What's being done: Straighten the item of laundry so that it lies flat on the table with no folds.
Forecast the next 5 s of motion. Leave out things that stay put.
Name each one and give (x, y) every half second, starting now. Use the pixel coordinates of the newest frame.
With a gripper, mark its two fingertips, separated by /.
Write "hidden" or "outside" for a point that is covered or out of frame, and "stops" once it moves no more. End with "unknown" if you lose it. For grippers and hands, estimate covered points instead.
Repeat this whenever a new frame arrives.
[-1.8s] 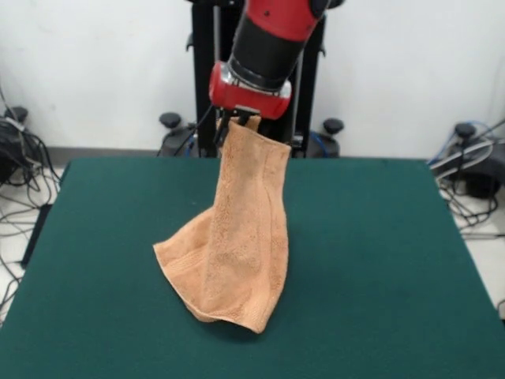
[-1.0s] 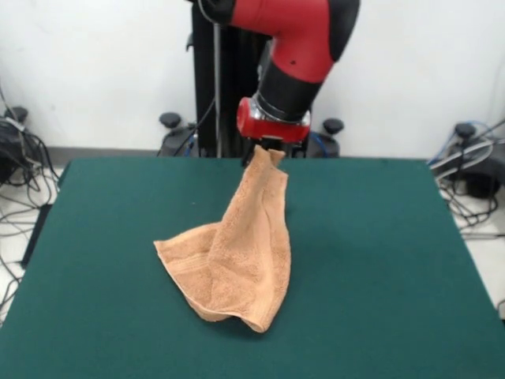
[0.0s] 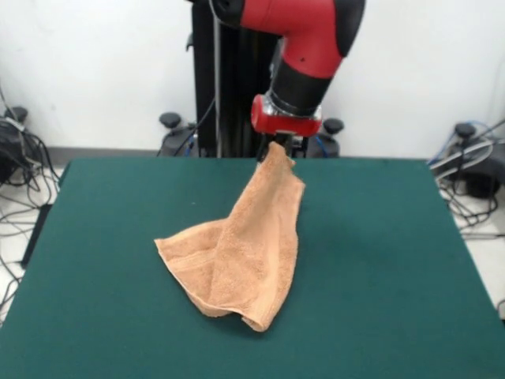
orange towel: (243, 249) (273, 219) (282, 211) (280, 220) (281, 224) (285, 223) (285, 213) (281, 187) (297, 149) (297, 158) (301, 172)
gripper: (268, 163)/(268, 163) (292, 132)/(292, 132) (294, 128)/(294, 128) (296, 152)/(296, 152) (299, 163)/(299, 163) (303, 161)/(303, 161) (286, 144)/(286, 144) (278, 108)/(278, 108) (296, 46)/(296, 46) (302, 57)/(302, 57) (309, 71)/(309, 71)

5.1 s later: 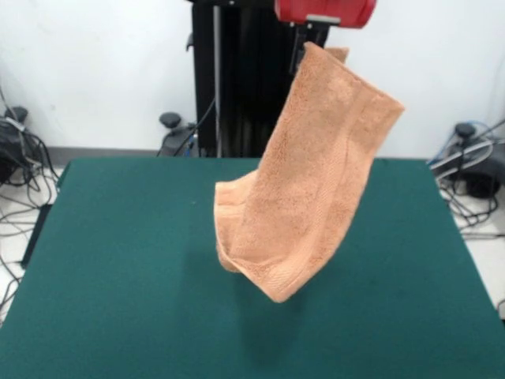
orange towel: (302, 175) (297, 194) (312, 201) (319, 211) (311, 223) (309, 220) (304, 214) (301, 230) stops
gripper: (307, 77)/(307, 77) (304, 100)/(304, 100) (322, 110)/(322, 110) (323, 125)/(323, 125) (311, 139)/(309, 139) (307, 136)/(282, 136) (293, 129)/(267, 127) (297, 70)/(266, 65) (299, 81)/(266, 75) (291, 143)/(258, 138) (264, 241)/(230, 238)

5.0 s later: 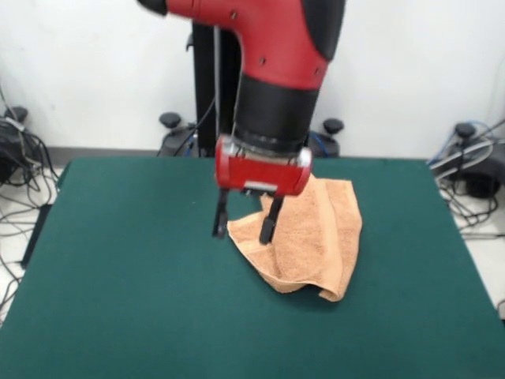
gripper: (264, 241)/(230, 238) (254, 257)/(222, 254) (252, 265)/(221, 262) (245, 250)/(214, 247) (230, 238)/(201, 235) (233, 225)/(208, 225) (263, 218)/(241, 220) (269, 237)/(247, 240) (265, 240)/(243, 243) (260, 235)/(239, 238) (249, 244)/(228, 246)

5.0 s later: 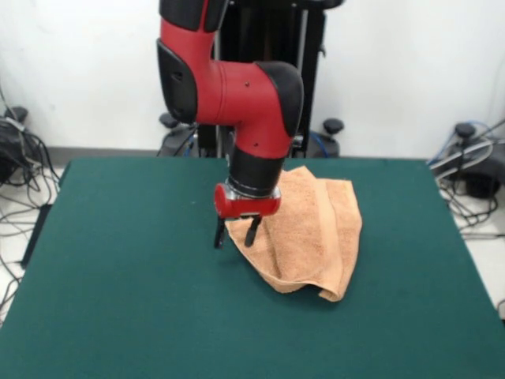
gripper: (249, 244)/(228, 246) (238, 254)/(217, 256) (238, 254)/(216, 257) (237, 254)/(216, 257) (236, 248)/(215, 250) (239, 239)/(217, 241) (243, 237)/(222, 239) stops

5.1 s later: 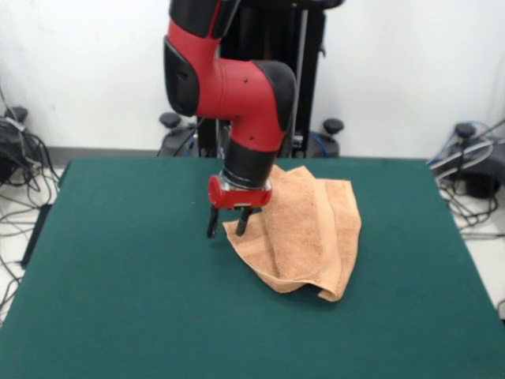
orange towel: (300, 231) (299, 231) (298, 231) (298, 231) (298, 231) (298, 231) (295, 231) (281, 233) stops
gripper: (239, 235)/(219, 237) (237, 236)/(237, 236) (236, 236)/(236, 236) (236, 236)/(236, 236) (236, 237)/(236, 237) (236, 236)/(236, 236) (234, 236)/(234, 236) (191, 225)/(191, 225) (149, 222)/(149, 222) (160, 224)/(160, 224) (176, 227)/(152, 230)

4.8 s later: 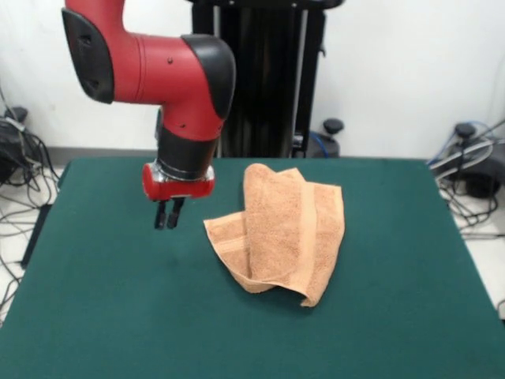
gripper: (170, 228)/(167, 228) (171, 227)/(146, 230) (164, 229)/(139, 231) (165, 245)/(139, 247) (167, 255)/(140, 257) (182, 268)/(157, 270) (191, 278)/(168, 281) (186, 270)/(161, 271) (194, 248)/(166, 247) (255, 252)/(230, 253) (284, 248)/(261, 249)

